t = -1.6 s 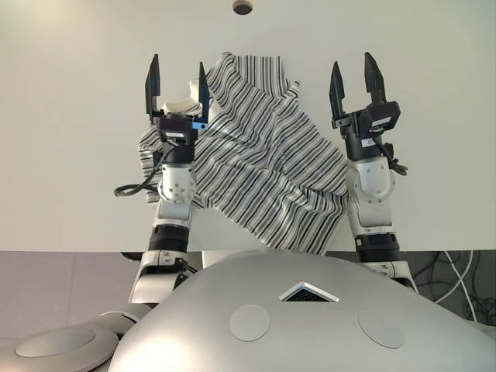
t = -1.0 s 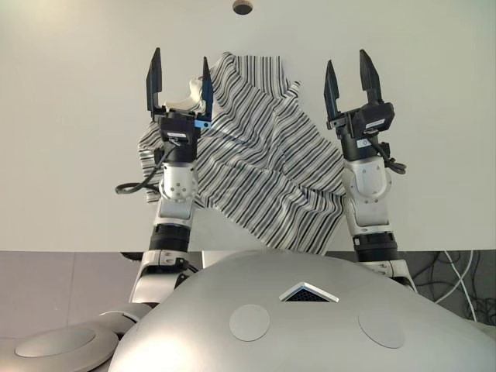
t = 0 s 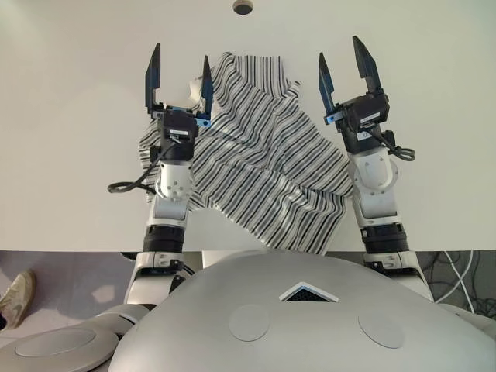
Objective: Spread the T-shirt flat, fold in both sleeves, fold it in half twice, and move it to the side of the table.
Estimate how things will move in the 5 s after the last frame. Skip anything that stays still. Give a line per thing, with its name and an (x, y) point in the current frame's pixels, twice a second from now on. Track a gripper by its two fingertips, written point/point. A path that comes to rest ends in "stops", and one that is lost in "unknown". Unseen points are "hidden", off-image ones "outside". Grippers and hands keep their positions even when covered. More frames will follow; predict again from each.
striped T-shirt: (253, 153) (253, 153) (253, 153) (268, 137) (282, 121) (287, 118) (285, 123) (289, 136) stops
left gripper: (159, 43)/(206, 55) (166, 80)/(200, 97) (173, 117)/(195, 139) (196, 70)/(220, 100) (219, 23)/(245, 61) (235, 69)/(251, 104) (246, 177)/(244, 203) (220, 170)/(217, 192) (206, 117)/(201, 127) (204, 95)/(199, 101) (208, 94)/(203, 99)
right gripper: (322, 52)/(354, 36) (286, 73)/(303, 53) (250, 94)/(253, 70) (284, 79)/(294, 55) (318, 64)/(335, 40) (328, 113)/(339, 89) (321, 203)/(320, 180) (319, 232)/(315, 208) outside (479, 5)/(494, 2) (464, 13)/(494, 7)

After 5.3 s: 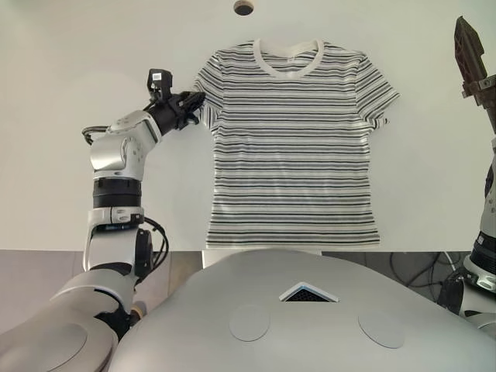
striped T-shirt: (291, 139) (293, 141) (295, 142) (296, 143) (296, 143) (296, 143) (296, 143) (294, 146) (291, 150) stops
orange bag: hidden hidden hidden hidden hidden (10, 40) (18, 41) (16, 28) (13, 22) stops
left gripper: (205, 94)/(204, 98) (233, 94)/(231, 98) (260, 95)/(257, 98) (255, 25)/(241, 25) (220, 13)/(203, 5) (219, 24)/(204, 14) (223, 28)/(208, 18) (231, 31)/(216, 21) (237, 33)/(222, 23) (222, 41)/(208, 28) (204, 185)/(200, 192)
right gripper: (460, 16)/(494, 8) (446, 28)/(482, 17) (433, 40)/(468, 26) (409, 90)/(432, 85) (387, 93)/(396, 97) (384, 93)/(387, 96) (384, 81)/(387, 82) (345, 73)/(348, 72) (314, 82)/(317, 81) (324, 91)/(332, 77) (369, 203)/(372, 186)

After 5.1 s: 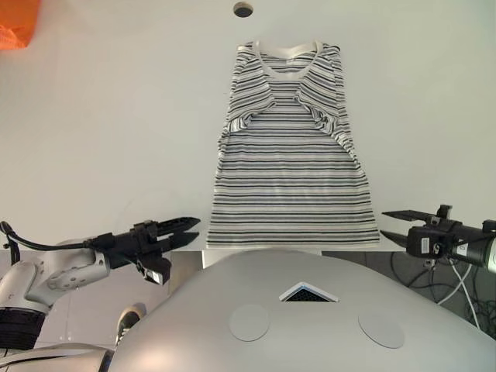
striped T-shirt: (290, 152) (290, 152) (290, 152) (290, 152) (290, 151) (278, 166) (276, 132) (278, 118) (281, 106) (281, 106) (291, 106)
left gripper: (201, 220)/(199, 233) (222, 234)/(217, 242) (222, 229)/(219, 232) (221, 229)/(219, 232) (212, 194)/(210, 196) (188, 200)/(186, 203) (186, 107)/(186, 111) (176, 64)/(186, 78) (144, 22)/(174, 46) (197, 0)/(236, 29) (219, 9)/(258, 46)
right gripper: (380, 231)/(381, 213) (372, 241)/(372, 219) (363, 236)/(358, 217) (362, 229)/(360, 226) (374, 205)/(371, 203) (386, 194)/(383, 192) (373, 100)/(372, 97) (350, 70)/(351, 66) (352, 39)/(364, 29) (324, 41)/(334, 28) (323, 77)/(324, 68)

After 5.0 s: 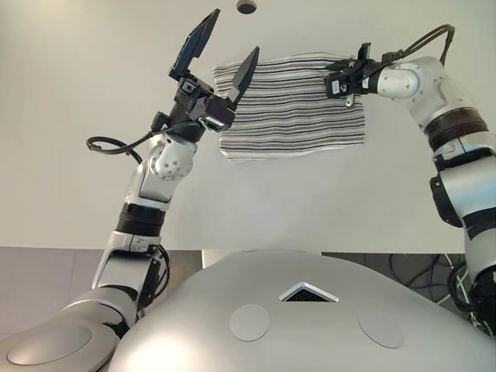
striped T-shirt: (291, 106) (300, 131) (268, 143) (269, 142) (273, 141) (272, 141) (271, 140) (269, 141) (264, 143) stops
left gripper: (219, 9)/(258, 46) (197, 5)/(236, 41) (194, 78)/(217, 110) (211, 183)/(212, 205) (245, 180)/(241, 199) (244, 184)/(240, 196) (242, 188)/(238, 194) (236, 190)/(232, 194) (227, 192)/(224, 195) stops
right gripper: (323, 77)/(324, 68) (334, 140)/(334, 133) (320, 172)/(321, 159) (360, 178)/(367, 159) (357, 188)/(362, 168) (365, 183)/(370, 163) (373, 178)/(379, 158) (343, 193)/(342, 174) (326, 193)/(321, 176) (310, 186)/(303, 174) (305, 179)/(300, 175)

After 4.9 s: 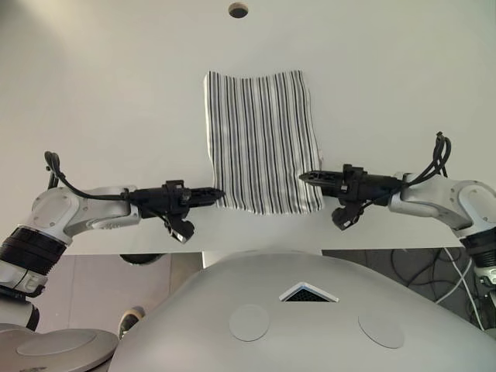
striped T-shirt: (263, 143) (268, 147) (273, 151) (277, 155) (279, 146) (281, 137) (282, 130) (313, 124) (448, 101) (477, 108) (479, 110)
left gripper: (226, 193)/(222, 196) (227, 180)/(224, 183) (228, 166)/(226, 170) (229, 153)/(228, 157) (220, 128)/(230, 144) (211, 104)/(232, 131) (195, 75)/(229, 109) (157, 35)/(209, 65) (141, 33)/(202, 60) (126, 36)/(191, 59) (132, 7)/(204, 18)
right gripper: (303, 181)/(298, 177) (310, 173)/(307, 169) (318, 165)/(315, 162) (325, 157)/(323, 155) (325, 128)/(327, 124) (325, 99)/(330, 92) (314, 87)/(321, 78) (307, 129)/(308, 117) (443, 111)/(444, 97) outside (366, 1)/(383, 0)

